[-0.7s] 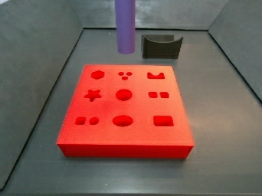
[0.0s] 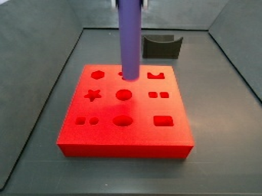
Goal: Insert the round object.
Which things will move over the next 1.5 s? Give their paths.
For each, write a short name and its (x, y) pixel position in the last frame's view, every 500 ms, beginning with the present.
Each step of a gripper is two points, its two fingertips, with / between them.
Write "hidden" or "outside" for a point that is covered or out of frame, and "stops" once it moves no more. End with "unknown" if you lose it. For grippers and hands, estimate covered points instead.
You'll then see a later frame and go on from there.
purple cylinder: (130, 38) (128, 52) (128, 61) (128, 70)
robot gripper: (115, 9)/(145, 10) (115, 38)/(142, 38) (115, 49)/(140, 50) (116, 61)/(139, 61)

